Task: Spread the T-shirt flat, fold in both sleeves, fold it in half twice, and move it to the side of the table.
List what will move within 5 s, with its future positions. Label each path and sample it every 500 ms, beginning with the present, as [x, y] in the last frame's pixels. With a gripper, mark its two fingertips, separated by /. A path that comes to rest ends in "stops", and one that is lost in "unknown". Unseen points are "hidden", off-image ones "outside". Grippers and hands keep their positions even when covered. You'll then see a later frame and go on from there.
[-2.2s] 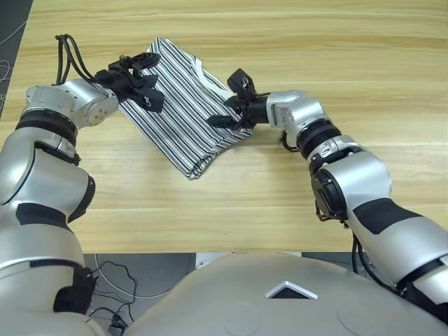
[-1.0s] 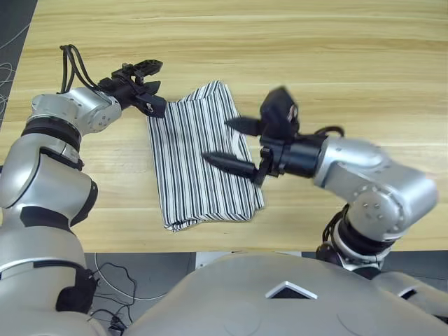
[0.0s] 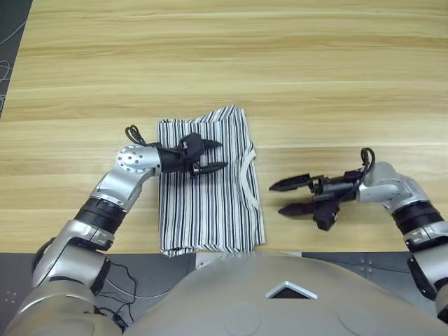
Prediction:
black-and-white striped T-shirt: [210, 183] [213, 173] [215, 162] [218, 154] [218, 154] [218, 154] [216, 153] [211, 149] [208, 147] [209, 147] [214, 149]
left gripper: [223, 144]/[227, 164] [223, 133]/[229, 152] [222, 123]/[230, 141] [221, 114]/[231, 131] [222, 113]/[232, 130] [222, 112]/[232, 129] [223, 112]/[232, 129] [223, 112]/[232, 128] [223, 112]/[233, 129] [223, 107]/[234, 124] [221, 87]/[232, 106]
right gripper: [269, 188]/[278, 211] [265, 181]/[276, 201] [261, 173]/[274, 191] [259, 169]/[274, 184] [264, 175]/[281, 185] [264, 176]/[283, 185] [242, 175]/[261, 187] [221, 176]/[240, 188] [207, 175]/[224, 186] [211, 181]/[216, 184] [223, 185]/[228, 188]

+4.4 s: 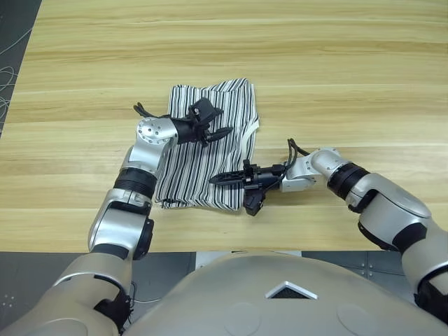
black-and-white striped T-shirt: [208, 146] [213, 148] [218, 150] [225, 155] [238, 172] [238, 171] [239, 171] [234, 155] [232, 146] [234, 144] [237, 140]
left gripper: [224, 111]/[234, 128] [221, 91]/[233, 110] [218, 71]/[231, 91] [215, 63]/[229, 83] [211, 99]/[222, 118] [214, 108]/[223, 127] [211, 101]/[221, 119] stops
right gripper: [209, 181]/[214, 183] [221, 184]/[225, 187] [233, 188]/[237, 190] [245, 194]/[249, 196] [258, 212]/[262, 212] [258, 202]/[261, 203] [255, 207]/[258, 208] [246, 165]/[249, 166] [245, 137]/[247, 140] [245, 131]/[248, 134] [248, 124]/[250, 129]

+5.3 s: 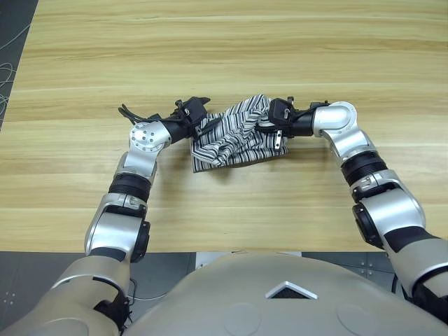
left gripper: [211, 99]/[222, 118] [211, 99]/[222, 118] [212, 99]/[224, 117] [208, 77]/[223, 93] [248, 153]/[253, 175] [246, 178]/[249, 198] [213, 129]/[223, 145] [177, 68]/[195, 79] [174, 77]/[191, 84] [180, 103]/[194, 106] [181, 116]/[193, 117]
right gripper: [252, 119]/[254, 128] [252, 118]/[253, 132] [254, 114]/[256, 125] [255, 111]/[259, 119] [254, 110]/[258, 118] [254, 110]/[259, 118] [259, 105]/[260, 115] [266, 98]/[262, 111] [258, 107]/[254, 121] [245, 119]/[242, 134] [248, 139]/[246, 153]

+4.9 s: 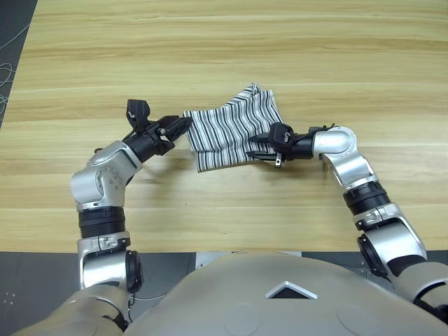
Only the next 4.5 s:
black-and-white striped T-shirt: [239, 131] [239, 130] [240, 129] [242, 126] [244, 123] [250, 111] [267, 101] [322, 103] [378, 105] [411, 106]
left gripper: [180, 116]/[193, 118] [188, 114]/[195, 113] [191, 111]/[196, 110] [199, 100]/[204, 101] [193, 91]/[200, 92] [169, 67]/[178, 67] [151, 54]/[163, 54] [159, 87]/[172, 88] [167, 121]/[181, 123] [171, 141]/[186, 144]
right gripper: [248, 139]/[246, 153] [249, 139]/[248, 153] [249, 138]/[247, 152] [249, 136]/[248, 150] [249, 124]/[246, 137] [246, 108]/[240, 120] [252, 99]/[242, 109] [294, 115]/[282, 121] [337, 131]/[322, 134] [362, 140]/[346, 141]

